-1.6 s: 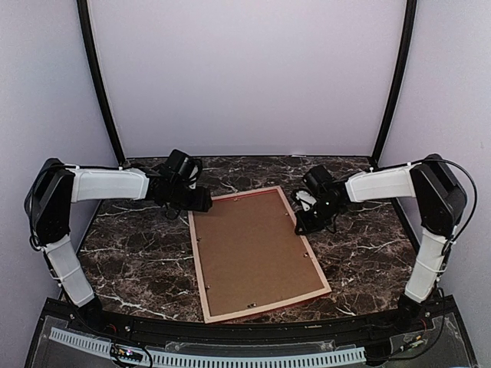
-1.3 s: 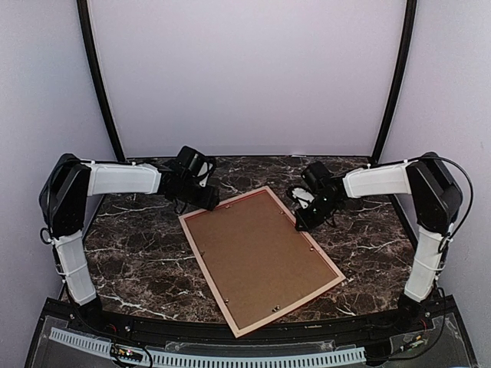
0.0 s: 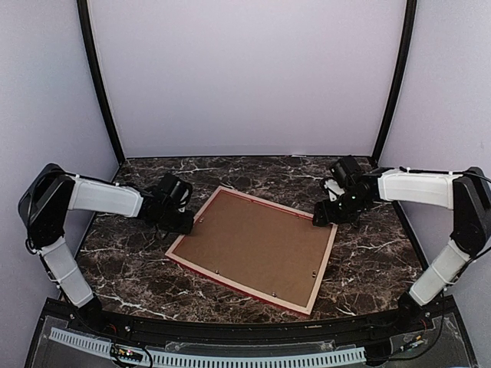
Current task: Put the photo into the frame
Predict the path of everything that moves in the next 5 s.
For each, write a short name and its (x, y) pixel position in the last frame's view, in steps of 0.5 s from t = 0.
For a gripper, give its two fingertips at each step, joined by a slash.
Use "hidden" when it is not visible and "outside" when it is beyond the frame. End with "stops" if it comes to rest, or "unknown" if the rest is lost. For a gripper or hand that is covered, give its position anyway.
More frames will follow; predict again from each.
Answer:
robot's left gripper: (186, 227)/(191, 227) (191, 253)/(197, 253) (187, 243)/(203, 243) (183, 230)/(202, 232) (188, 236)/(203, 238) (188, 240)/(201, 242) (190, 241)/(198, 242) (189, 243)/(201, 243) (186, 244)/(198, 245) stops
robot's right gripper: (313, 223)/(333, 221) (325, 246)/(341, 246) (326, 233)/(333, 233) (325, 230)/(332, 230) stops

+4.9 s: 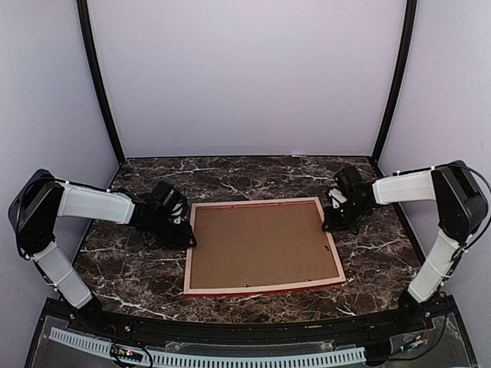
robot's right gripper: (323, 229)/(328, 229) (322, 229)/(328, 229) (322, 228)/(327, 228) (321, 228)/(326, 228) (321, 228)/(326, 228) (321, 228)/(327, 228) (320, 228)/(330, 228) (321, 231)/(334, 231) (325, 250)/(338, 250) (327, 251)/(335, 251) (327, 250)/(334, 250)

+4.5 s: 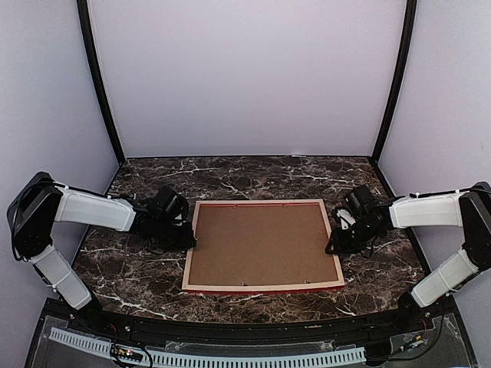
red picture frame with photo: (262, 245) (262, 245) (261, 244) (261, 244) (259, 243) (250, 234) (243, 226) (243, 226) (238, 223) stops
robot's left gripper: (190, 245)/(195, 244) (190, 245)/(195, 244) (188, 245)/(196, 244) (183, 242)/(200, 241) (182, 219)/(206, 220) (208, 225)/(230, 235) (211, 227)/(234, 237) (217, 229)/(238, 241) (225, 229)/(246, 245) (230, 232)/(249, 254) (245, 242)/(261, 269)
robot's right gripper: (327, 251)/(335, 251) (327, 250)/(334, 250) (323, 248)/(336, 248) (327, 253)/(340, 255) (328, 255)/(336, 257) (318, 239)/(323, 240) (309, 229)/(319, 230) (309, 236)/(318, 237) (308, 230)/(312, 230) (305, 228)/(309, 227) (307, 225)/(311, 225)

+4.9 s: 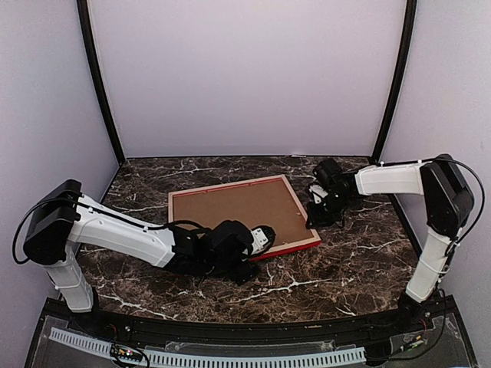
red picture frame with photo: (237, 221) (233, 224) (233, 226) (232, 226) (232, 225) (229, 225) (226, 218) (222, 216) (219, 215) (215, 213) (215, 212)
robot's left gripper: (242, 241)/(259, 267) (239, 241)/(251, 267) (230, 241)/(240, 265) (230, 248)/(237, 265) (227, 251)/(232, 263) (224, 249)/(228, 260) (222, 239)/(225, 249) (221, 210)/(225, 220) (208, 199)/(212, 209) (202, 194)/(204, 203) (203, 195)/(205, 204)
robot's right gripper: (307, 226)/(311, 226) (306, 224)/(310, 224) (307, 226)/(312, 226) (308, 226)/(312, 225) (307, 224)/(311, 225) (302, 215)/(311, 216) (307, 176)/(317, 176) (309, 153)/(322, 150) (302, 147)/(315, 135) (280, 168)/(288, 143) (259, 199)/(264, 171)

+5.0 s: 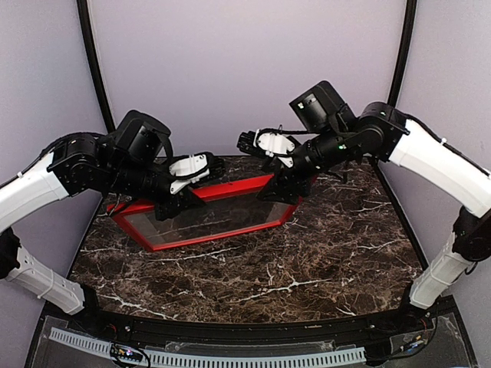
red picture frame with photo: (215, 212) (217, 213) (219, 213) (225, 209) (236, 205) (249, 193) (261, 186) (269, 191) (265, 202) (262, 211) (262, 218)
robot's left gripper: (203, 195)/(205, 204) (204, 195)/(205, 205) (204, 197)/(205, 207) (204, 195)/(206, 208) (192, 160)/(203, 192) (141, 117)/(168, 146) (130, 126)/(167, 141) (155, 155)/(190, 170) (172, 174)/(205, 189) (174, 176)/(207, 191) (176, 181)/(208, 197)
robot's right gripper: (258, 200)/(263, 172) (255, 201)/(259, 181) (258, 204)/(259, 190) (259, 205)/(259, 192) (260, 198)/(261, 190) (270, 177)/(273, 171) (287, 151)/(293, 151) (300, 164)/(304, 167) (301, 190)/(303, 195) (304, 209)/(307, 216) (307, 232)/(312, 242)

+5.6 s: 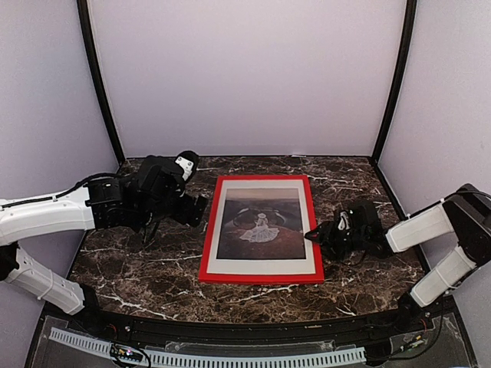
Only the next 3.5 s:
robot's left gripper: (174, 187)/(206, 202) (154, 190)/(185, 197) (131, 186)/(162, 187) (123, 174)/(154, 175) (120, 174)/(150, 178) (115, 171)/(145, 176) stops
robot's right gripper: (306, 235)/(315, 246) (316, 212)/(334, 218) (325, 197)/(354, 194) (334, 180)/(364, 176) (340, 176)/(370, 172) stops

